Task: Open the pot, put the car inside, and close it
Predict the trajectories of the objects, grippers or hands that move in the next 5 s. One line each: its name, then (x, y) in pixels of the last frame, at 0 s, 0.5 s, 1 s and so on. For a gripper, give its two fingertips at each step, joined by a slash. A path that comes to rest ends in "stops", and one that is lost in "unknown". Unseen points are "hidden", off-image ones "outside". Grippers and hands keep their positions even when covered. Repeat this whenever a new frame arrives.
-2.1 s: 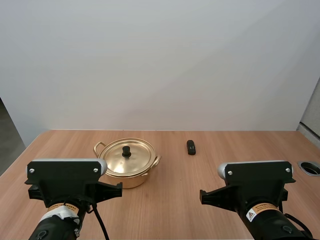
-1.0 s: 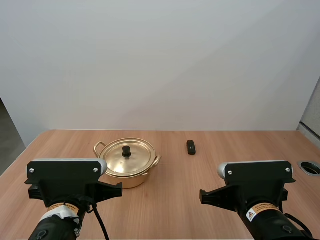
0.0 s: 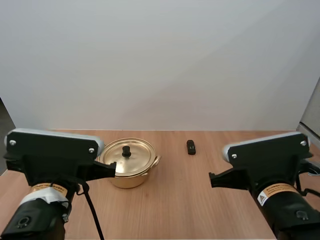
gold pot lid with black knob: (127, 157) (127, 157) (127, 157) (127, 157) (127, 157) (126, 156) (134, 91) (124, 22) (115, 0) stops
robot's left gripper: (78, 142)/(78, 142) (76, 112)/(76, 112) (121, 98)/(122, 99) (118, 111)/(137, 119) (120, 144)/(137, 148) (123, 151)/(131, 153) (135, 90)/(142, 91) outside outside outside outside
robot's right gripper: (241, 153)/(241, 153) (263, 123)/(263, 123) (232, 138)/(232, 138) (230, 143)/(230, 143) (230, 143)/(230, 143) (231, 143)/(231, 143) (226, 135)/(226, 135) (226, 89)/(226, 89) (194, 91)/(213, 88) (185, 129)/(200, 128) (185, 139)/(201, 136)

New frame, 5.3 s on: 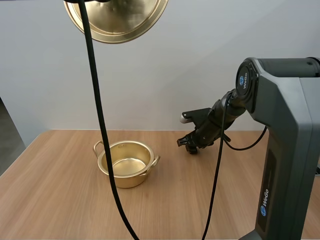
gold pot lid with black knob: (115, 2) (118, 4) (117, 4) (114, 7) (115, 64) (122, 127) (125, 150) (127, 155) stops
small black toy car: (191, 148) (187, 127) (123, 140) (131, 172) (122, 173) (122, 173) (122, 173) hidden hidden hidden hidden
robot's left gripper: outside outside outside outside (107, 54)/(119, 58) (121, 119)/(127, 123) (126, 143)/(131, 147) (124, 142)/(138, 151) (115, 137)/(134, 146) (101, 118)/(129, 126) (64, 107)/(99, 107)
robot's right gripper: (187, 150)/(199, 148) (182, 131)/(191, 129) (124, 146)/(131, 143) (124, 167)/(133, 158) (154, 122)/(154, 122) (201, 87)/(201, 87) (214, 81)/(214, 81) (215, 83)/(215, 83) (206, 108)/(206, 108) (218, 104)/(218, 104) (238, 97)/(238, 97)

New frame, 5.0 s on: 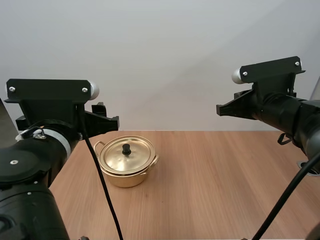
robot's left gripper: (64, 107)/(99, 107) (74, 114)/(111, 126) (77, 151)/(109, 161) (71, 157)/(104, 164) (77, 172)/(109, 170) (93, 172)/(93, 172) stops
robot's right gripper: (238, 97)/(238, 97) (212, 110)/(212, 110) (227, 137)/(227, 137) (204, 166)/(204, 166) (205, 160)/(205, 160) (236, 150)/(236, 150) (301, 130)/(301, 130) (270, 119)/(270, 119) (237, 147)/(237, 147) (230, 177)/(230, 177) (231, 177)/(231, 177)

